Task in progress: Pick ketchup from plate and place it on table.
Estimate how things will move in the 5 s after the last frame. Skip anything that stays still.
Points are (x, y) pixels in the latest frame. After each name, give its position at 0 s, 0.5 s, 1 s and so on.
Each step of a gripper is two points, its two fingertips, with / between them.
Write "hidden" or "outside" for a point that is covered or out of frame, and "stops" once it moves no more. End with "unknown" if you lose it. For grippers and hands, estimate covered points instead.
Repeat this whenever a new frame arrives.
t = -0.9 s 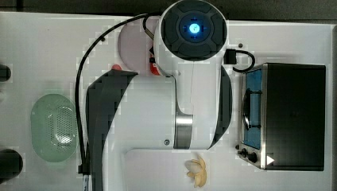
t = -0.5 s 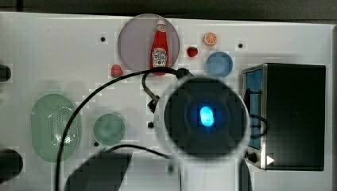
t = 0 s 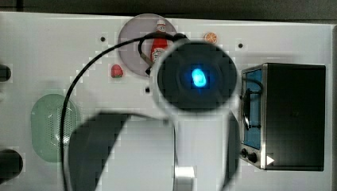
gripper: (188, 106)/(161, 80) (181, 92)/(159, 77) (175, 79)/(152, 72) (175, 60)/(153, 56) (175, 56)/(153, 54) (172, 54)/(152, 52) (169, 53)/(155, 52) (168, 52)/(153, 51) (168, 45)/(149, 42) (185, 58)/(161, 54) (201, 98)/(182, 92)

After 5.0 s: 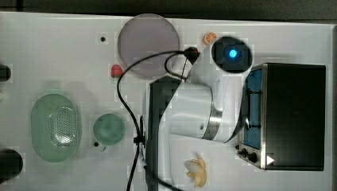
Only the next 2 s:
gripper: (201, 100)/(182, 94) (194, 114)/(178, 109) (191, 116)/(176, 111) (196, 112)/(174, 105) (200, 94)/(176, 80)

